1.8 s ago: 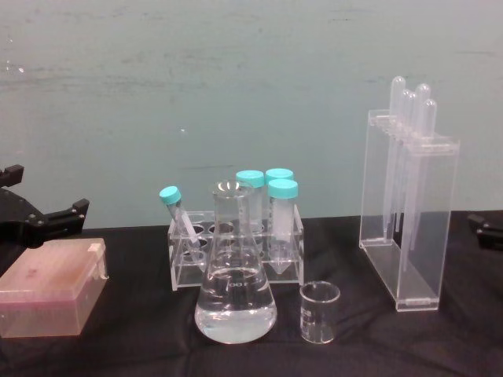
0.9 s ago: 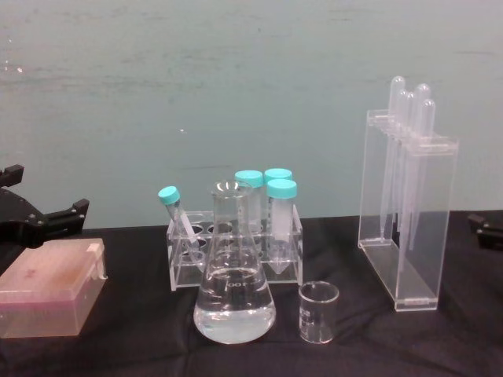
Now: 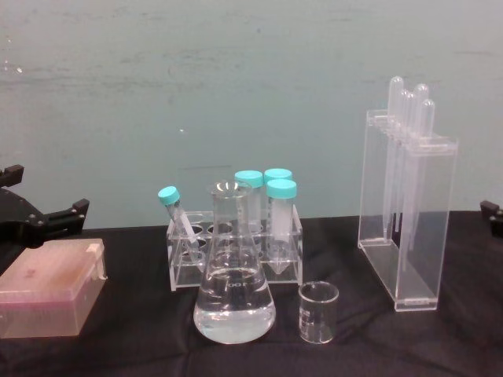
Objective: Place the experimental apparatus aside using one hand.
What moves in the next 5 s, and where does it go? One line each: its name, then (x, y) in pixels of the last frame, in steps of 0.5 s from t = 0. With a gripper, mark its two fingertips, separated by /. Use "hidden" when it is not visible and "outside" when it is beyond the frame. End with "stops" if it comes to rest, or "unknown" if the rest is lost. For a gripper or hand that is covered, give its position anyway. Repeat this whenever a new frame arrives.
robot's right gripper: (488, 209)/outside (485, 193)/outside (438, 173)/(501, 136) (420, 151)/(491, 122) (411, 130)/(485, 112) (397, 118)/(472, 105) (391, 121)/(465, 111) (389, 119)/(463, 111) (379, 126)/(452, 118) stops

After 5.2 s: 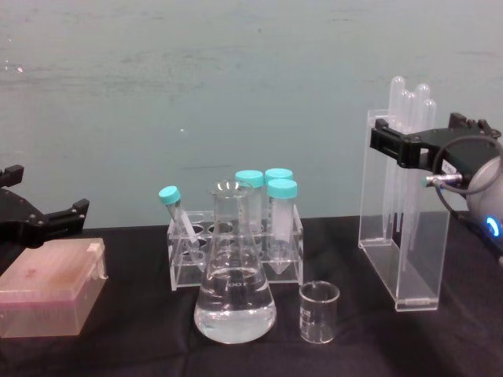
robot's right gripper: (381, 128)/(453, 121) (381, 131)/(453, 124) (380, 135)/(450, 129) (377, 135)/(447, 129) (376, 134)/(446, 128) (375, 135)/(444, 129) (375, 134)/(445, 129) (375, 134)/(445, 128) (387, 133)/(432, 129) stops

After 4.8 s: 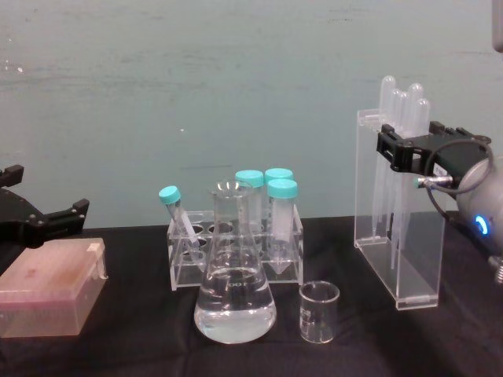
clear acrylic rack with plastic pipettes: (402, 201) (404, 201) (406, 202) (408, 201) (412, 197) (421, 191) (430, 186) (443, 181) (456, 178) (468, 176) (478, 175)
robot's right gripper: (389, 133)/(430, 129) (391, 133)/(433, 129) (394, 133)/(435, 129) (394, 130)/(436, 127) (397, 126)/(439, 122) (404, 120)/(446, 116) (413, 115)/(456, 111) (432, 108)/(474, 105) (448, 105)/(490, 102) (467, 103)/outside (488, 104)/outside

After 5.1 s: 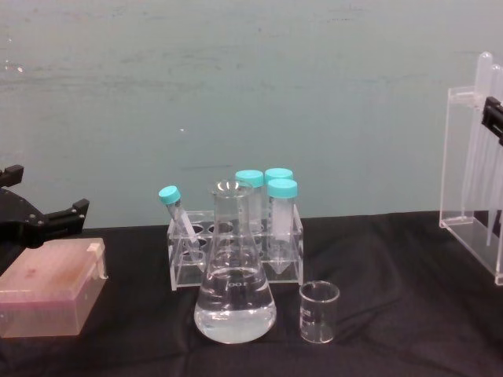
clear acrylic rack with plastic pipettes: (479, 175) (485, 174) (488, 173) (489, 172) (490, 172) (490, 174) (489, 177) (489, 178) stops
robot's right gripper: (492, 105)/outside outside outside outside outside outside outside outside outside outside outside

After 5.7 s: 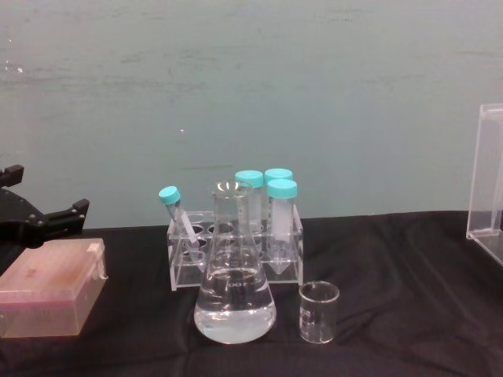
robot's right gripper: outside outside outside outside outside outside outside (452, 65)/outside (398, 129)/(446, 104) (364, 187)/(404, 161) (337, 238)/(372, 205)

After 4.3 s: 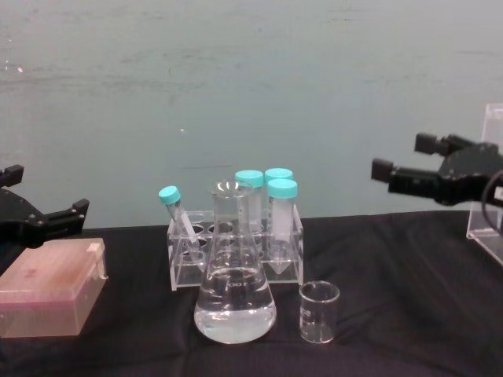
robot's right gripper: (375, 167)/(417, 142) (347, 218)/(384, 188) (329, 256)/(362, 223) (318, 275)/(349, 240) (309, 288)/(338, 250) (301, 296)/(327, 256) (304, 285)/(332, 246) (296, 297)/(321, 256) (293, 309)/(317, 265) (292, 315)/(316, 272) (292, 316)/(316, 274)

